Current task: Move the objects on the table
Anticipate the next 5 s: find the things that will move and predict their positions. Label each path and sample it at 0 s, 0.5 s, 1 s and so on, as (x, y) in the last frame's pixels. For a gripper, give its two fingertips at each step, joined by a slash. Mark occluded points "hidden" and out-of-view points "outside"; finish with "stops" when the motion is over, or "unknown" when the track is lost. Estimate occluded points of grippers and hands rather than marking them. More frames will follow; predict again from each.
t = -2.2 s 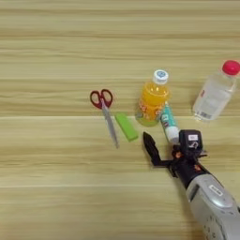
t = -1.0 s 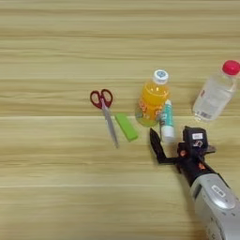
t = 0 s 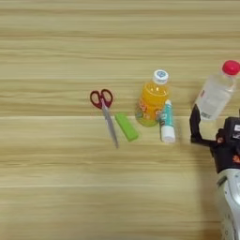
clear water bottle with red cap: (215, 93) (215, 93) (215, 93) (215, 93) (215, 93) (216, 95) (215, 98) (209, 103) stops
black robot gripper: (196, 104)/(238, 109) (193, 106)/(232, 111) (194, 103)/(231, 106) (196, 95)/(233, 97) (197, 91)/(233, 93) (199, 93)/(230, 94) (199, 95)/(227, 97) (190, 102)/(221, 103) (187, 108)/(225, 109) (193, 115)/(235, 118) (180, 126)/(223, 128)

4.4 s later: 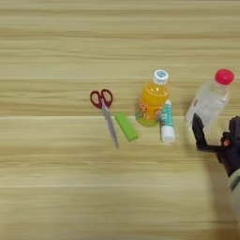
black robot gripper: (195, 113)/(237, 116) (183, 124)/(225, 126) (170, 135)/(213, 135) (157, 147)/(197, 145) (153, 149)/(192, 147) (152, 145)/(189, 144) (151, 140)/(185, 138) (148, 132)/(181, 129) (148, 127)/(180, 124) (152, 125)/(178, 123) (158, 125)/(175, 123)

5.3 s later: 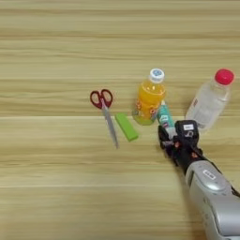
teal and white glue stick: (166, 121) (175, 115) (187, 101) (201, 81) hidden hidden hidden (226, 118) (224, 120) (220, 123) (217, 124)
black robot gripper: (159, 126)/(176, 124) (168, 120)/(184, 119) (179, 106)/(197, 105) (191, 84)/(211, 83) (207, 85)/(221, 83) (223, 90)/(231, 89) (238, 95)/(238, 95) (224, 115)/(235, 114) (216, 124)/(231, 122) (213, 125)/(228, 123) (208, 124)/(226, 122)

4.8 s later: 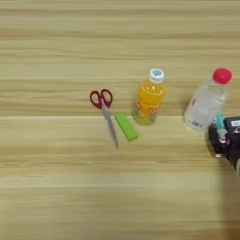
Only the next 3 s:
clear water bottle with red cap: (206, 101) (203, 99) (201, 97) stops
black robot gripper: (210, 125)/(226, 124) (204, 121)/(227, 119) (197, 117)/(227, 114) (192, 111)/(225, 109) (189, 106)/(224, 103) (185, 101)/(219, 99) (180, 102)/(213, 100)

